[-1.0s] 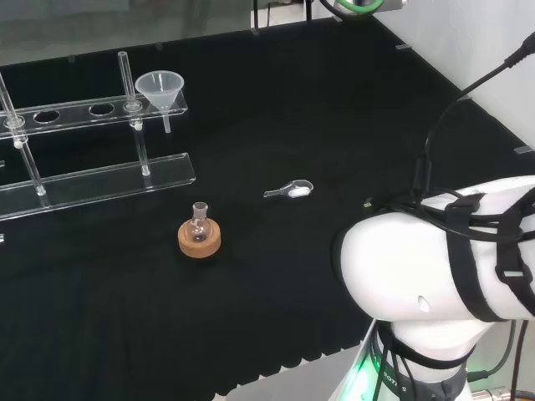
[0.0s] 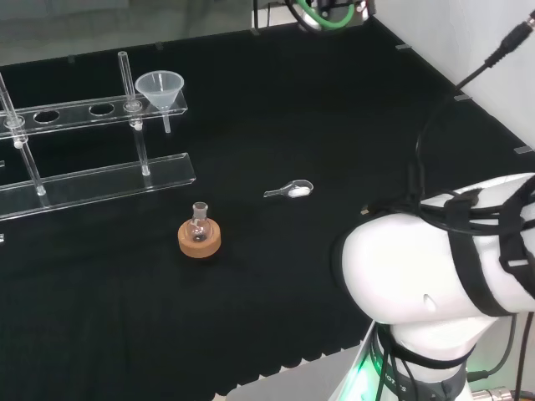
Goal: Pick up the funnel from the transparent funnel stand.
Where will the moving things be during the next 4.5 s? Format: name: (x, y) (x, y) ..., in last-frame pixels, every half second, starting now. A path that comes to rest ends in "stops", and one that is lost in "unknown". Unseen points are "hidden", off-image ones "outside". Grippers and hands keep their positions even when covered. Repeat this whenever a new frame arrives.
robot's hand: outside outside outside (155, 15) (145, 26) (142, 41) (140, 63) (138, 77) (151, 95) (147, 92)

